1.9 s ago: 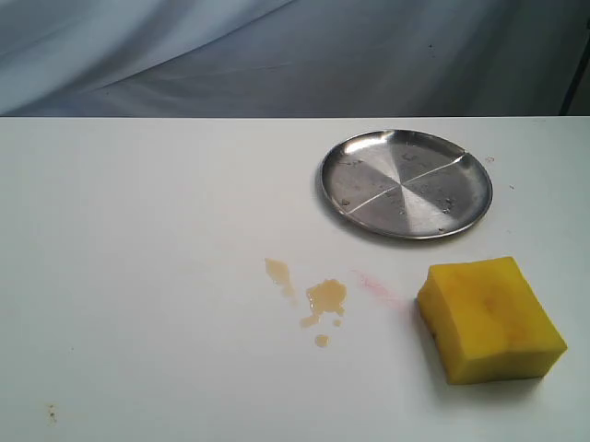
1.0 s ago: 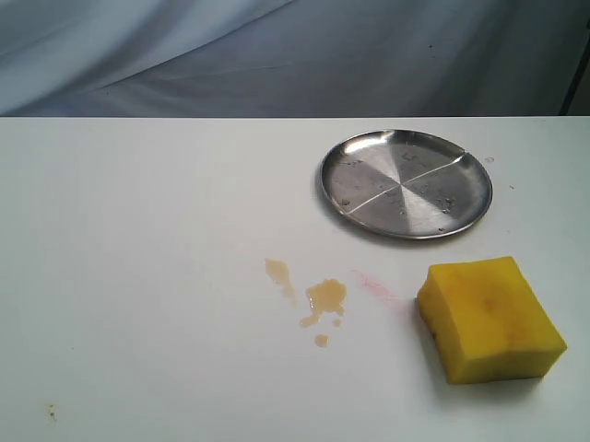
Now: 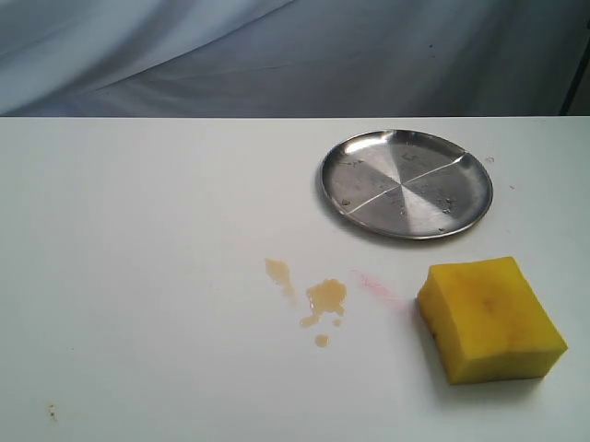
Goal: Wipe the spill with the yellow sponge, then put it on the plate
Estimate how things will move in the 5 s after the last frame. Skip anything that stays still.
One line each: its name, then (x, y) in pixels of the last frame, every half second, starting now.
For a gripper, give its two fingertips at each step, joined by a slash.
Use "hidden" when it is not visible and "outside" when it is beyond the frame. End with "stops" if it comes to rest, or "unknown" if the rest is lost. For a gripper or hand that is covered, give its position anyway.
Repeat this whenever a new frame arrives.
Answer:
yellow sponge: (490, 319) (490, 319) (490, 319) (490, 319) (490, 319) (490, 319) (487, 321) (453, 311) (390, 292) (321, 284) (276, 286)
robot's right gripper: outside outside outside (502, 273)/(569, 267) (485, 288)/(547, 285) (473, 304)/(531, 302) (491, 305)/(502, 305) (451, 293)/(460, 294) (387, 274)/(395, 275) (310, 260)/(317, 260) (252, 273)/(259, 272)

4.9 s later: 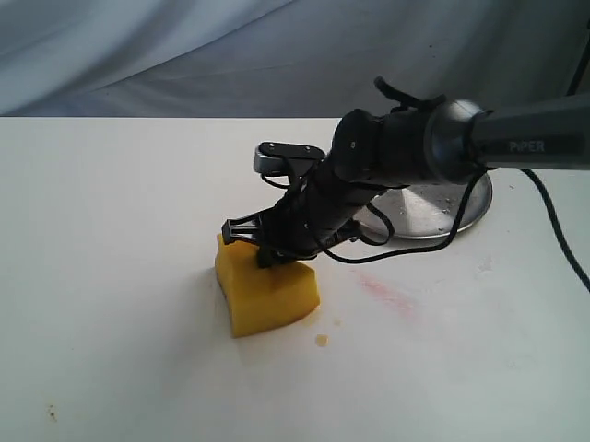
yellow sponge: (266, 284) (312, 297) (344, 301) (305, 276) (208, 317) (291, 347) (429, 315) (446, 231) (455, 155) (425, 146) (393, 166)
robot's right gripper: (256, 266)/(263, 266) (277, 303)/(284, 302) (364, 284)/(371, 284) (292, 252)/(299, 251) (195, 295)/(202, 293) (293, 322)/(300, 321) (433, 297)/(440, 297) (483, 230)/(490, 231) (472, 137)/(478, 140) (423, 132)/(429, 134) (402, 156)/(407, 158)

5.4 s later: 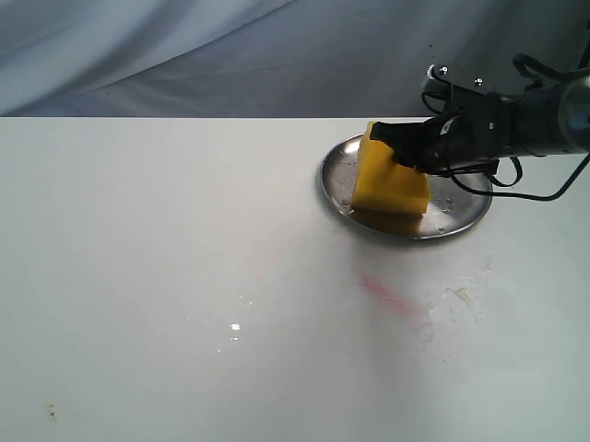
robot's right gripper: (396, 154)/(415, 160) (388, 129)/(430, 142) (520, 3)/(558, 17) outside outside outside outside outside outside outside outside

